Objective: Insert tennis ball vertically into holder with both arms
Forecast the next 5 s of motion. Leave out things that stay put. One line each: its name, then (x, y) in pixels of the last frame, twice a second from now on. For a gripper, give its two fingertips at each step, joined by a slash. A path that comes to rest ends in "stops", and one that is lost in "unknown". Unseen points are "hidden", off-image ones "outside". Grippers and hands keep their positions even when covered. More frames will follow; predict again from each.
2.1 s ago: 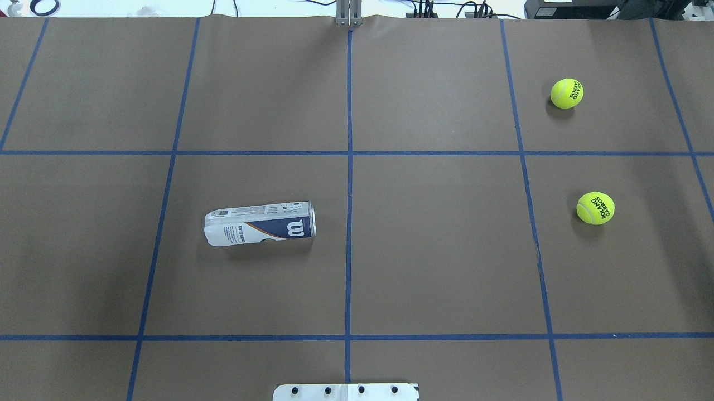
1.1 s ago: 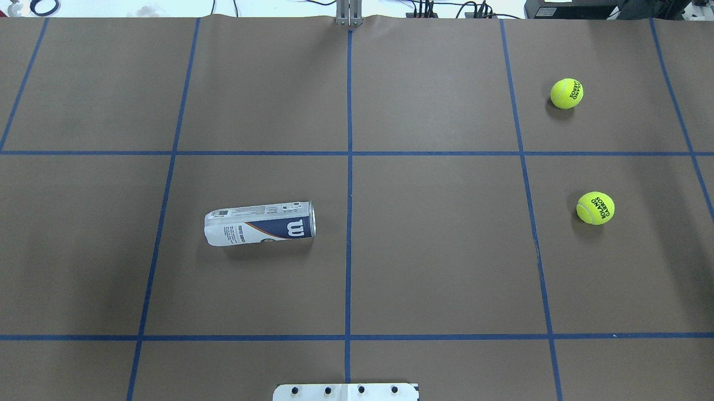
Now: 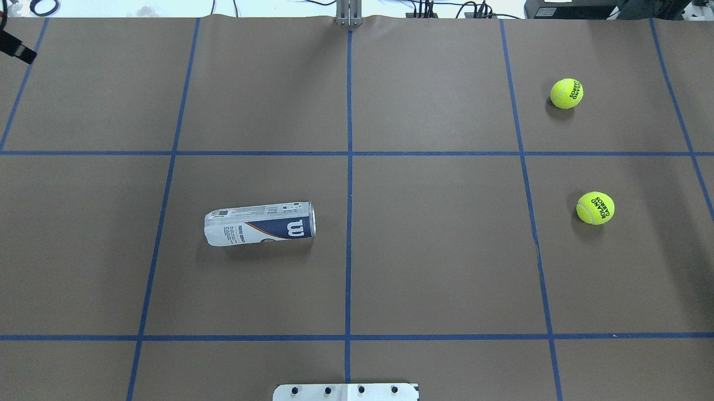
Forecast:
white and blue tennis ball can: (260, 224) (260, 224) (260, 224) (260, 224) (260, 224) (260, 224) (260, 224) (260, 224) (260, 223) (262, 212) (281, 187)
robot's left gripper: outside/(32, 60) (126, 32)/(155, 64) (234, 98)/(249, 137) (288, 139)/(297, 180) (302, 167)/(310, 208) (306, 183)/(313, 223) (306, 188)/(311, 228) (309, 196)/(313, 235) (312, 199)/(316, 237) (311, 194)/(315, 227) (324, 153)/(334, 189)

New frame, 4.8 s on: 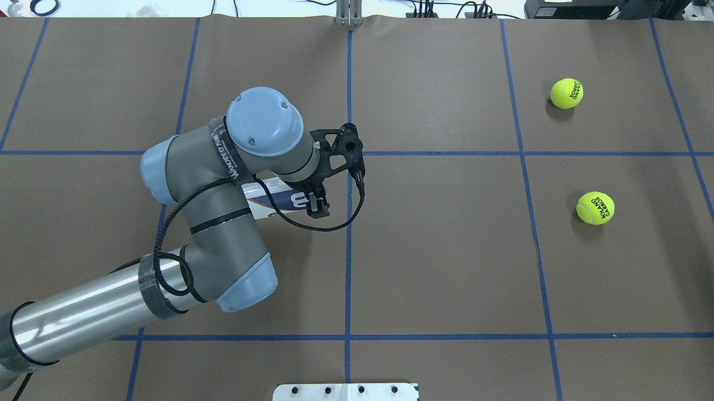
white and blue tennis ball can: (267, 199) (311, 162) (353, 127) (351, 124) (340, 141) (331, 156) (329, 157) (328, 159) (326, 162) stops
robot's left gripper: (317, 172)/(323, 206) (345, 107)/(367, 143) (364, 63)/(397, 91) (333, 70)/(361, 95) (307, 88)/(335, 112) (315, 113)/(343, 137) (315, 116)/(341, 141) (314, 118)/(340, 143) (310, 117)/(341, 147) (312, 115)/(345, 146) (320, 83)/(358, 117)

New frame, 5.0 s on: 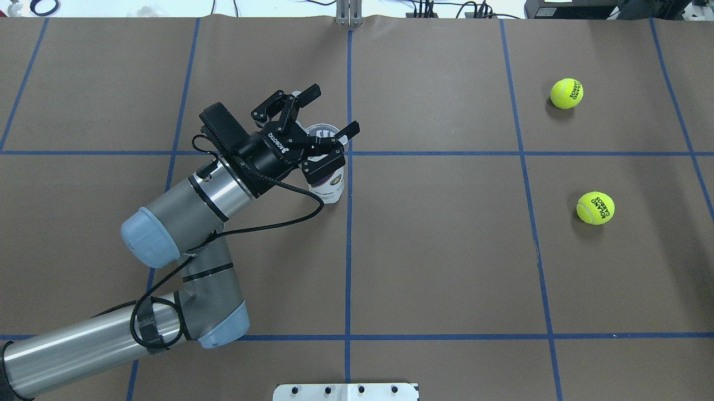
yellow tennis ball: (596, 208) (596, 208) (596, 208) (596, 208) (596, 208) (596, 208) (596, 208) (596, 208) (590, 198) (584, 187) (571, 170)
robot's left gripper: (321, 86)/(358, 120) (264, 76)/(305, 111) (211, 146)/(242, 176) (218, 192)/(245, 221) (218, 197)/(245, 224) (219, 197)/(247, 224) (218, 196)/(246, 224) (220, 196)/(248, 224) (222, 195)/(250, 222) (232, 195)/(260, 222) (249, 191)/(278, 216)
robot's right gripper: outside outside outside outside (667, 152)/(706, 150) (598, 179)/(635, 175) (583, 196)/(620, 190) (580, 206)/(617, 199) (577, 210)/(611, 204) (569, 198)/(594, 193) (557, 171)/(582, 167)

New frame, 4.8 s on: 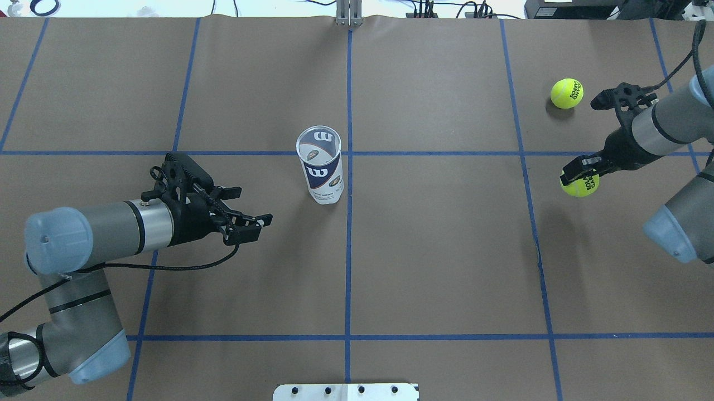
yellow tennis ball: (580, 179) (553, 151) (526, 124) (516, 118) (504, 118) (495, 119) (494, 120) (493, 120) (492, 119) (491, 118) (473, 116)
robot's left gripper: (243, 192)/(271, 217) (266, 194)/(297, 218) (272, 191)/(304, 214) (286, 190)/(318, 214) (292, 192)/(324, 216) (301, 188)/(333, 213) (299, 181)/(331, 206) (305, 175)/(337, 199) (304, 166)/(337, 189) (302, 161)/(334, 184) (309, 162)/(342, 184)
robot's right gripper: (563, 181)/(588, 176) (537, 150)/(564, 146) (508, 125)/(539, 123) (497, 118)/(529, 118) (485, 117)/(518, 118) (475, 118)/(508, 120) (474, 119)/(507, 121) (473, 119)/(505, 120) (472, 118)/(505, 120) (471, 118)/(504, 120) (464, 112)/(497, 114)

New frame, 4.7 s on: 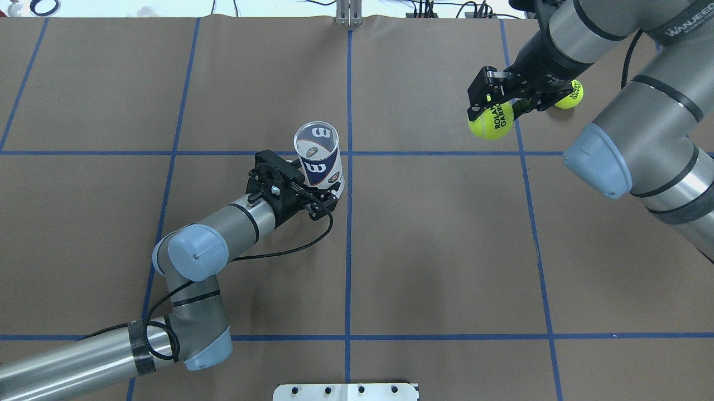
white and blue tennis ball can: (320, 163) (321, 163) (323, 163) (326, 164) (330, 163) (335, 163) (338, 162) stops
yellow tennis ball: (491, 118) (462, 115) (433, 112) (410, 110) (393, 108) (377, 106) (356, 112) (342, 121) (341, 128) (340, 135) (339, 137)
robot's left gripper: (304, 161)/(337, 184) (310, 162)/(343, 185) (312, 163)/(345, 185) (315, 164)/(347, 187) (320, 164)/(353, 187) (326, 164)/(353, 183) (333, 161)/(356, 176) stops
robot's right gripper: (470, 117)/(503, 119) (457, 109)/(490, 111) (421, 106)/(456, 110) (390, 110)/(425, 114) (374, 105)/(410, 110) (358, 98)/(395, 103) (333, 109)/(370, 114) (323, 117)/(359, 121) (318, 116)/(363, 121) (311, 115)/(363, 121) (310, 113)/(360, 120)

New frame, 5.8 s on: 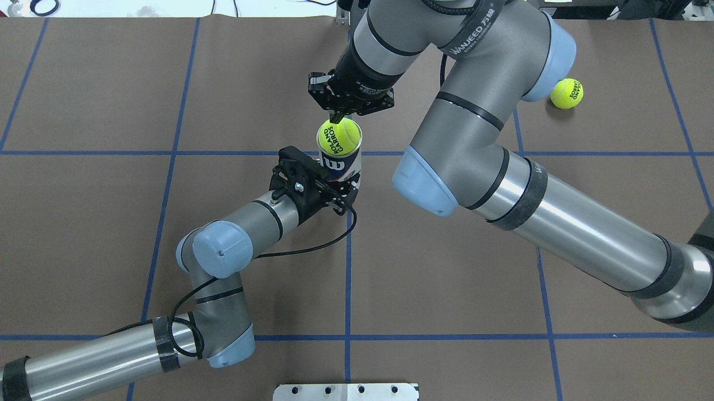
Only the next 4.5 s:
yellow tennis ball: (339, 137) (339, 147) (339, 154) stops
robot's right gripper: (334, 119)/(334, 119) (335, 132)/(335, 132) (332, 132)/(332, 132) (345, 116)/(345, 116) (418, 91)/(418, 91) (517, 72)/(525, 70) (541, 78)/(575, 70) (554, 87)/(589, 77) (560, 91)/(594, 80) (556, 95)/(590, 84)

